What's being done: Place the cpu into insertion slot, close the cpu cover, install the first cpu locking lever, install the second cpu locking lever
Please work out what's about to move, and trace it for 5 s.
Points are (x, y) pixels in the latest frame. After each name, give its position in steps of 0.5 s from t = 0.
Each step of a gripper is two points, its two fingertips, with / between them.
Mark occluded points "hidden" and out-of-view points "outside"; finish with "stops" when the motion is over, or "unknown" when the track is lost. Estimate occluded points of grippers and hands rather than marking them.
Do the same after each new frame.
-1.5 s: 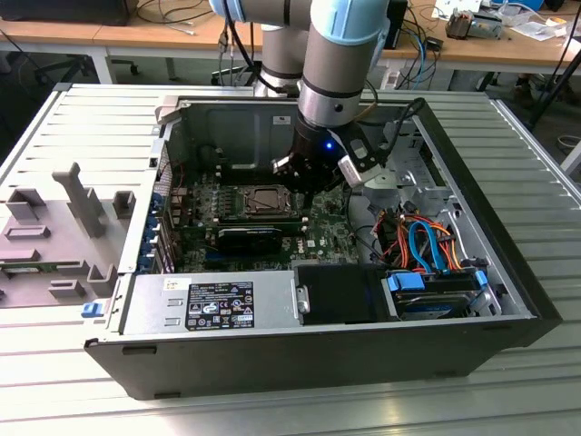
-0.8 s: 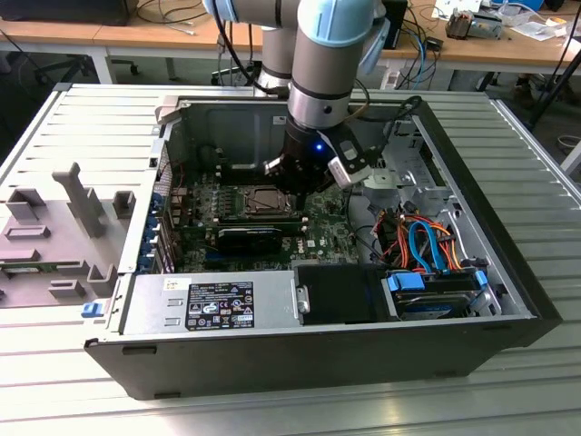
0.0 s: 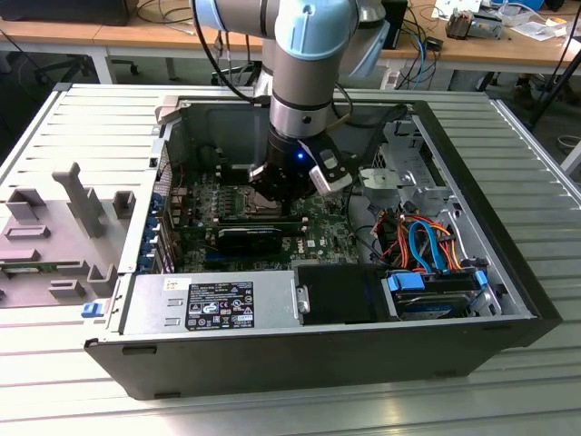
gripper: (286, 213)/(286, 213) (277, 215)/(276, 215) (264, 216)/(264, 216) (253, 217)/(253, 217) (245, 217)/(244, 217) (238, 217)/(238, 217) (236, 217)/(235, 217) (235, 214)/(235, 214) (237, 211)/(237, 211) stops

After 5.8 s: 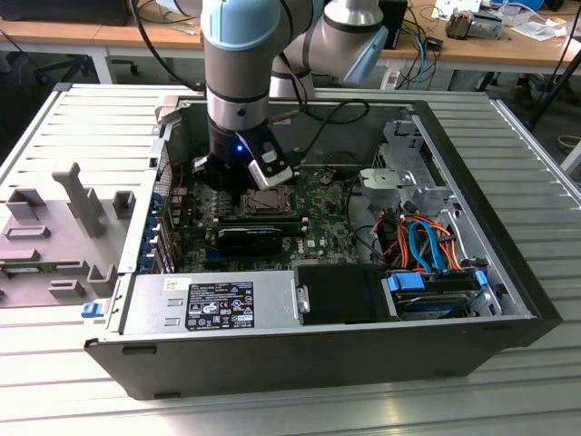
gripper: (237, 205)/(236, 205) (237, 197)/(237, 197) (242, 196)/(241, 196) (252, 193)/(252, 193) (268, 192)/(267, 192) (280, 194)/(279, 194) (285, 203)/(285, 203) (285, 206)/(285, 206) (285, 207)/(285, 207) (285, 212)/(284, 212) (284, 214)/(284, 214)

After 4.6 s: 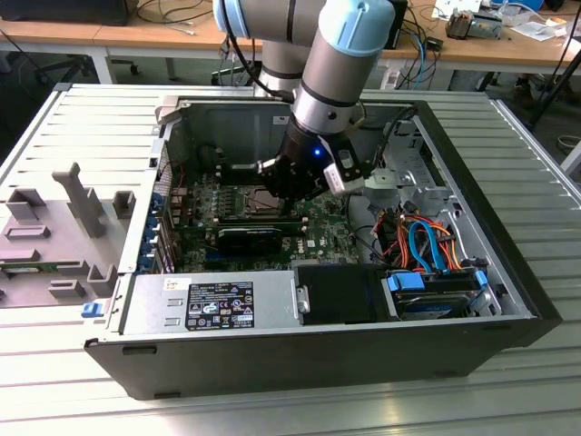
gripper: (285, 212)/(284, 212) (283, 214)/(283, 214) (277, 214)/(277, 214) (268, 215)/(268, 215) (261, 216)/(261, 216) (254, 217)/(254, 217) (247, 218)/(247, 218) (243, 218)/(243, 218) stops

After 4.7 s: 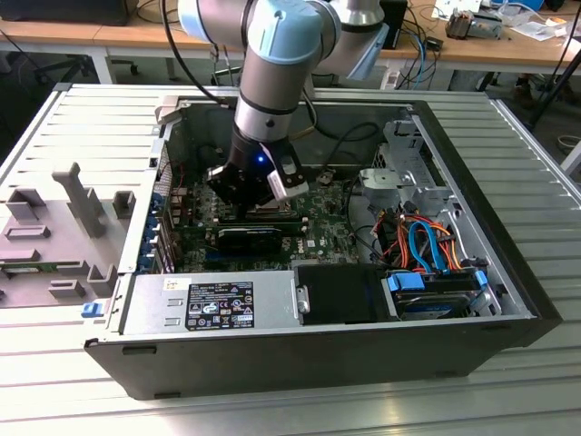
gripper: (241, 219)/(241, 219) (241, 218)/(241, 218) (241, 216)/(241, 216) (241, 214)/(241, 214) (242, 213)/(241, 213) (242, 213)/(241, 213) (242, 215)/(242, 215) (243, 208)/(242, 208) (256, 206)/(256, 206) (265, 205)/(265, 205) (266, 200)/(266, 200)

